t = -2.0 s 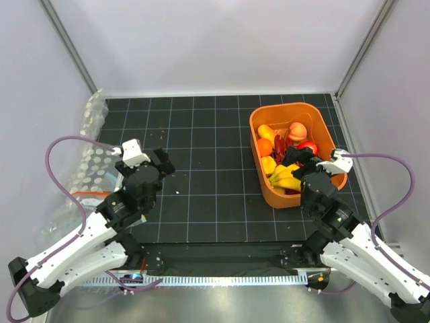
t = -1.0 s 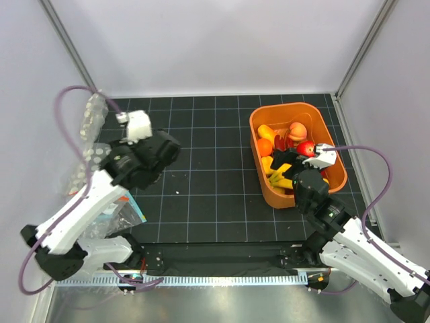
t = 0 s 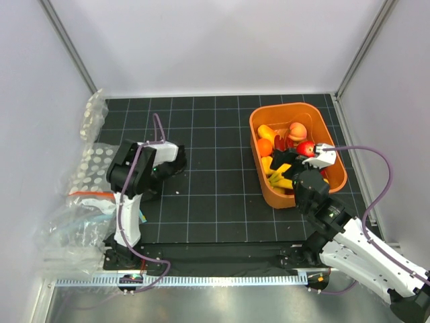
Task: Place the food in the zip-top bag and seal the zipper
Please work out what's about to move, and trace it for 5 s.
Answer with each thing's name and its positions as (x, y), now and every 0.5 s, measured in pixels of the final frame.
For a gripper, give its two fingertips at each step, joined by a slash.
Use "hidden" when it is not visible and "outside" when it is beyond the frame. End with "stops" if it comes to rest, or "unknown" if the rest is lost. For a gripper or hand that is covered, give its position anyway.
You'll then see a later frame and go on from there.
clear bag with blue zipper: (116, 212) (118, 208) (123, 201) (140, 175) (170, 160) (184, 159) (184, 159) (184, 159) (184, 159) (184, 157) (190, 155)
polka-dot clear bag: (92, 170) (97, 165) (107, 156) (145, 130) (195, 113) (221, 114) stops
clear bag with orange zipper: (84, 219) (87, 216) (93, 210) (105, 196) (111, 190) stops
robot's left gripper: (123, 190)/(141, 200) (111, 196)/(126, 202) (125, 192)/(126, 192) (144, 163)/(145, 163) (163, 134)/(181, 135) (148, 138)/(175, 137) (141, 155)/(168, 154) (180, 153)/(200, 161) (192, 158)/(207, 169) (193, 166)/(196, 169) (199, 157)/(199, 157)
robot's right gripper: (277, 150)/(300, 157) (276, 149)/(300, 156) (277, 149)/(301, 156) (276, 149)/(299, 156) (266, 151)/(290, 154) (223, 173)/(240, 164) (206, 181)/(221, 171) (230, 161)/(249, 155) (240, 158)/(261, 154) (243, 158)/(264, 154) (247, 158)/(268, 154)

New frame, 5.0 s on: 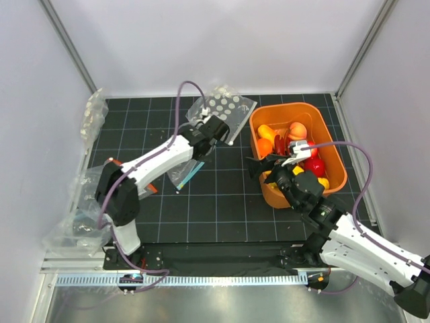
clear bag with blue zipper: (189, 155) (196, 151) (193, 145) (197, 145) (200, 146) (201, 147) (203, 148) (204, 149) (205, 150) (207, 151) (223, 155)
orange plastic basket: (296, 154) (296, 154) (296, 154) (290, 151) (293, 160) stops
red toy lobster: (286, 156) (286, 156) (286, 156) (283, 152) (285, 149) (289, 138) (295, 120) (295, 114) (295, 110) (293, 107) (273, 124)
yellow banana bunch: (291, 178) (291, 178) (291, 178) (283, 176) (288, 187) (291, 181) (293, 165) (291, 170) (290, 178) (288, 185) (288, 185)
yellow bell pepper: (268, 165) (268, 165) (268, 165) (262, 159) (266, 170) (267, 172) (267, 172) (266, 171) (265, 170) stops
robot's left gripper: (199, 157)/(199, 157) (202, 161)/(202, 161) (196, 151)/(196, 151) (197, 152)/(197, 152) (199, 154)/(199, 154) (200, 155)/(200, 155) (201, 155)/(201, 155) (201, 156)/(201, 156) (201, 157)/(201, 157) (207, 156)/(207, 156) (228, 158)/(228, 158)
robot's right gripper: (247, 158)/(268, 154) (266, 144)/(292, 148) (273, 141)/(294, 151) (272, 151)/(286, 159) (273, 142)/(288, 148) (279, 141)/(295, 149) (285, 110)/(302, 118) (277, 116)/(294, 124) (284, 97)/(282, 108) (286, 95)/(287, 94) (260, 120)/(259, 114)

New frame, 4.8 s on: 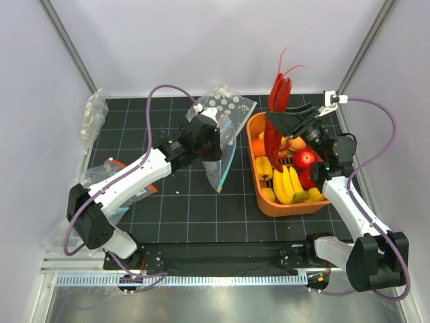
clear bag with blue zipper: (218, 151) (232, 161) (229, 165) (225, 163) (221, 161) (201, 153) (168, 147) (167, 148) (169, 145) (169, 147) (173, 147)
red toy lobster: (277, 121) (263, 130) (251, 133) (268, 134) (285, 136) (290, 140) (276, 149) (276, 154) stops
robot's left gripper: (222, 154)/(222, 154) (231, 159)/(231, 159) (233, 159)/(233, 159) (234, 164)/(234, 164) (235, 174)/(235, 174) (192, 159)/(192, 159) (178, 156)/(178, 156) (174, 157)/(174, 157) (173, 157)/(173, 157) (175, 159)/(175, 159) (177, 160)/(177, 160)
robot's right gripper: (267, 112)/(268, 108) (256, 125)/(253, 117) (241, 127)/(236, 120) (249, 127)/(243, 117) (260, 125)/(265, 116) (276, 124)/(294, 128) (255, 133)/(273, 135) (276, 128)/(300, 136) (295, 152)/(317, 165) (279, 177)/(304, 186) (295, 180)/(295, 180)

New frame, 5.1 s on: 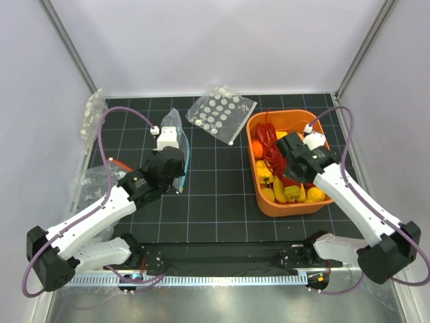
clear bag with blue zipper: (173, 147) (175, 149) (178, 151) (179, 151) (179, 152) (185, 157) (188, 160) (191, 163) (198, 166) (203, 169) (202, 169)
red toy lobster: (276, 154) (276, 154) (276, 154) (276, 155) (274, 152) (268, 145) (267, 149) (275, 156) (280, 159) stops
yellow banana bunch: (288, 185) (288, 185) (288, 185) (288, 186) (285, 186) (277, 174) (283, 156) (246, 166) (221, 178) (225, 179) (231, 175)
yellow bell pepper: (264, 172) (264, 172) (264, 172) (264, 173) (262, 170) (263, 174) (265, 177) (267, 181) stops
robot's left gripper: (177, 160)/(177, 160) (178, 161)/(178, 161) (180, 162)/(180, 162) (180, 162)/(180, 162) (180, 162)/(180, 162) (185, 165)/(185, 165) (189, 167)/(189, 167) (198, 168)/(198, 168) (202, 172)/(202, 172) (213, 179)/(213, 179) (210, 176)/(210, 176)
robot's right gripper: (295, 175)/(295, 175) (284, 168)/(310, 177) (272, 183)/(300, 188) (285, 193)/(309, 195) (290, 182)/(297, 183) (289, 160)/(297, 161) (300, 143)/(309, 143) (261, 149)/(268, 148) (232, 169)/(238, 166) (238, 164)/(244, 161) (246, 159)/(253, 157)

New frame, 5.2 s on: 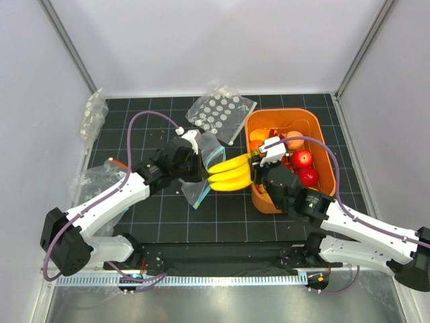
clear bag with blue zipper: (201, 169) (199, 192) (200, 187) (203, 195) (211, 200) (210, 199) (208, 198) (207, 197) (202, 200) (192, 212) (198, 208)
yellow banana bunch: (232, 173) (236, 182) (240, 175) (243, 172) (244, 173) (236, 182) (228, 191) (224, 195) (222, 196) (209, 208) (213, 207)
robot's left gripper: (209, 175)/(209, 175) (219, 184)/(219, 184) (212, 181)/(212, 181) (219, 188)/(219, 188) (228, 185)/(228, 185) (224, 174)/(224, 174) (228, 186)/(228, 186) (229, 188)/(229, 188) (234, 191)/(234, 191) (228, 186)/(228, 186) (231, 183)/(231, 183)
robot's right gripper: (250, 158)/(257, 156) (249, 158)/(256, 156) (261, 156)/(268, 154) (261, 157)/(269, 155) (260, 158)/(267, 156) (247, 168)/(253, 164) (237, 175)/(242, 170) (231, 176)/(236, 171) (240, 174)/(245, 169) (219, 187)/(223, 182) (223, 184)/(227, 179)

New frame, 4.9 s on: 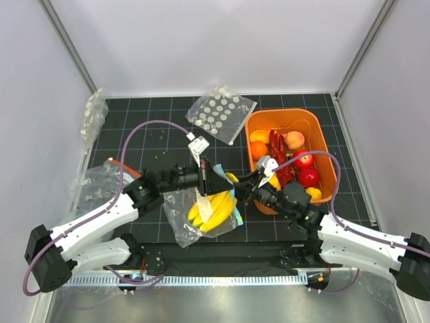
clear bag with blue zipper: (199, 208) (194, 210) (192, 211) (200, 196) (197, 203) (204, 194) (228, 175) (240, 175) (242, 176) (238, 173) (236, 172)
yellow banana bunch: (214, 206) (208, 211) (204, 218) (215, 200) (210, 206) (218, 197) (242, 181) (256, 177) (256, 177) (249, 180) (238, 185)
robot's left gripper: (233, 185)/(233, 185) (229, 182)/(229, 182) (236, 187)/(236, 187) (241, 192)/(241, 192) (236, 194)/(236, 194) (239, 187)/(239, 187) (267, 177)/(267, 177) (279, 178)/(279, 178) (278, 176)/(278, 176) (277, 170)/(277, 170) (279, 171)/(279, 171)
robot's right gripper: (224, 184)/(227, 179) (218, 190)/(221, 184) (215, 194)/(217, 189) (230, 181)/(233, 176) (216, 188)/(219, 184) (231, 178)/(235, 174) (260, 166)/(266, 163) (271, 161)/(276, 160) (279, 159)/(283, 158) (265, 164)/(269, 163) (255, 166)/(261, 164)

